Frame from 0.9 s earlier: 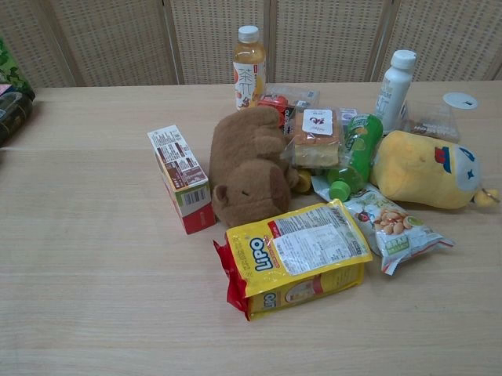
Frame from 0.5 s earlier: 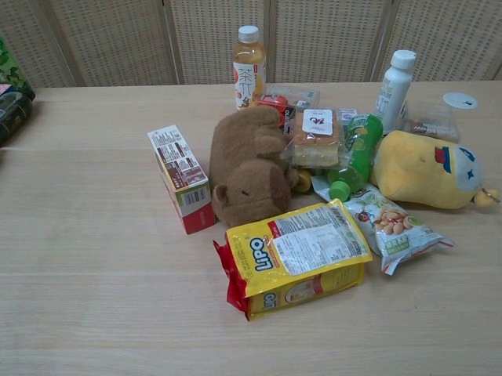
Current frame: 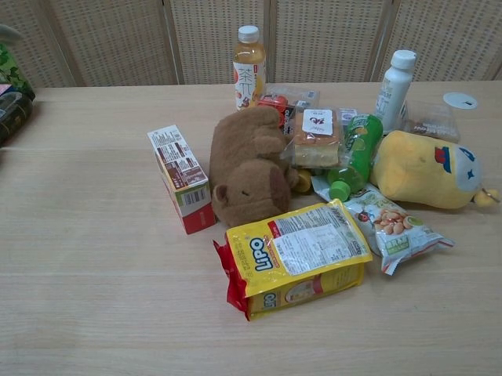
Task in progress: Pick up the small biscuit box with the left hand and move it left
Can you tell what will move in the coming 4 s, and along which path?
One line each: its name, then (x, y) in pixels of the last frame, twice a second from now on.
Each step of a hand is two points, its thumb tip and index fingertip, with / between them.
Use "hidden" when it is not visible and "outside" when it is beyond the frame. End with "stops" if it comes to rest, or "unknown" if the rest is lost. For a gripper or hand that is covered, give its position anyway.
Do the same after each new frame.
small red and green biscuit box: (182, 179) (182, 179) (182, 179) (180, 173) (164, 152) (128, 104) (69, 2) hidden hidden
five-fingered robot hand: (0, 117)/(22, 38) (99, 174)/(147, 100) (157, 180)/(201, 122) (163, 180)/(194, 139) (148, 161)/(170, 115) (121, 130)/(131, 76) outside outside outside

